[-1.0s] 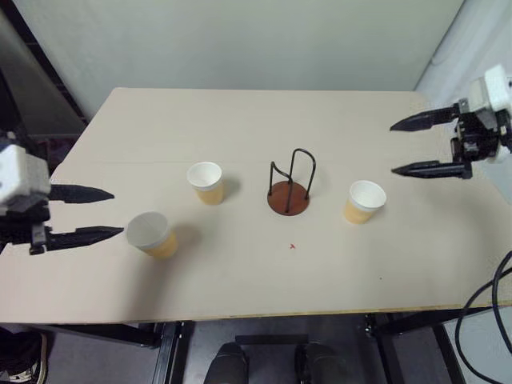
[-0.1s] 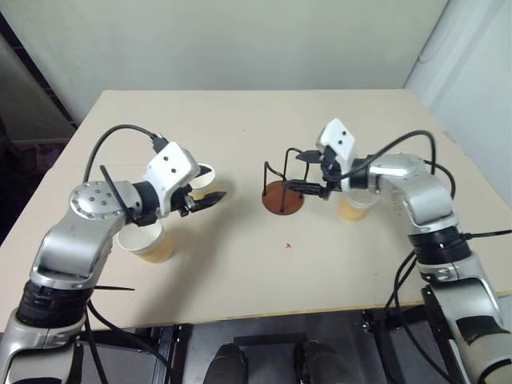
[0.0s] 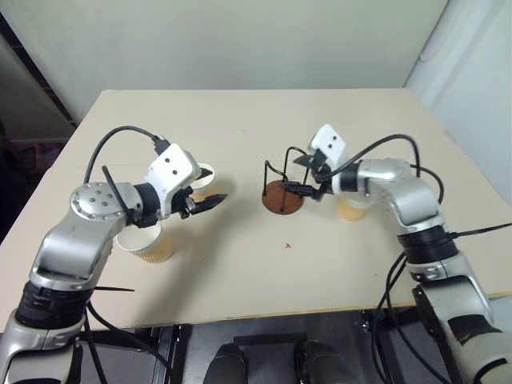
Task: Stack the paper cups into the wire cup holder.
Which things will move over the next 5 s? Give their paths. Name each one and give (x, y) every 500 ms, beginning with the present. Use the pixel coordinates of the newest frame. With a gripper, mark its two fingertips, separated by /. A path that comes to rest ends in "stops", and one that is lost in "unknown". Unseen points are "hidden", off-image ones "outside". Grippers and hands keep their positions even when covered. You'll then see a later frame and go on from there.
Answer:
wire cup holder with wooden base: (285, 184) (286, 190) (284, 213) (285, 232) (286, 233) (285, 232) (287, 234) (284, 234) (282, 234) stops
tan paper cup: (357, 200) (358, 200) (355, 199) (351, 198) (351, 198) (351, 196) (351, 193) (294, 181) (291, 204) (286, 213) (281, 223)
tan paper cup: (145, 239) (147, 238) (145, 240) (142, 240) (142, 241) (139, 241) (140, 241) (137, 242) (134, 243) (131, 244) (129, 245)
tan paper cup: (200, 184) (201, 183) (198, 185) (196, 185) (195, 185) (194, 186) (195, 186) (191, 186) (188, 186) (186, 187) (183, 187)
left gripper: (214, 172)/(228, 194) (200, 185)/(211, 212) (192, 216)/(194, 249) (192, 218)/(192, 254) (195, 189)/(201, 222) (209, 181)/(216, 213) (202, 179)/(210, 212) (183, 190)/(190, 222) (182, 198)/(189, 230) (159, 220)/(163, 245) (137, 242)/(138, 260)
right gripper: (293, 162)/(278, 186) (282, 188)/(278, 195) (287, 215)/(287, 222) (306, 220)/(311, 235) (342, 181)/(351, 215) (350, 185)/(356, 213) (352, 196)/(350, 205) (310, 185)/(305, 198) (301, 205)/(302, 219) (279, 184)/(286, 215) (257, 164)/(269, 211)

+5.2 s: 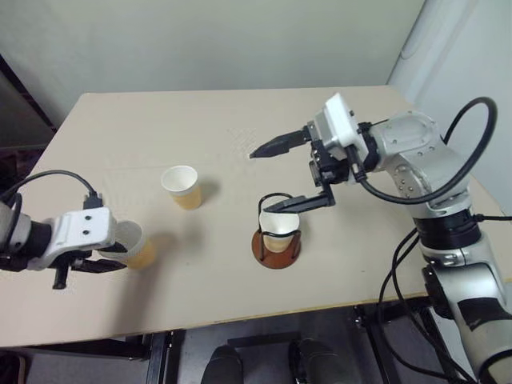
wire cup holder with wooden base: (278, 234) (282, 234) (283, 234) (286, 234) (287, 234) (287, 235) stops
tan paper cup: (278, 226) (284, 226) (285, 226) (289, 227) (289, 229) (289, 231) (291, 231) stops
tan paper cup: (128, 245) (153, 212) (255, 172) (282, 193) (288, 217) (291, 225) (292, 226) stops
tan paper cup: (182, 187) (189, 186) (189, 187) (192, 188) (192, 188) (191, 189) (209, 182) (237, 169) (266, 156) (281, 196) (291, 209)
left gripper: (128, 250)/(128, 266) (144, 219)/(150, 227) (239, 178)/(244, 190) (268, 199)/(270, 209) (279, 195)/(269, 214) (231, 177)/(221, 201) (208, 169)/(207, 191) (228, 164)/(232, 184) (249, 159)/(258, 177) (267, 197)/(272, 213) (285, 191)/(278, 214)
right gripper: (249, 156)/(262, 210) (296, 162)/(310, 214) (346, 160)/(354, 210) (361, 161)/(365, 212) (360, 161)/(365, 214) (327, 145)/(327, 195) (322, 138)/(321, 188) (349, 142)/(352, 196) (376, 146)/(382, 203) (376, 155)/(381, 213) (371, 159)/(375, 216)

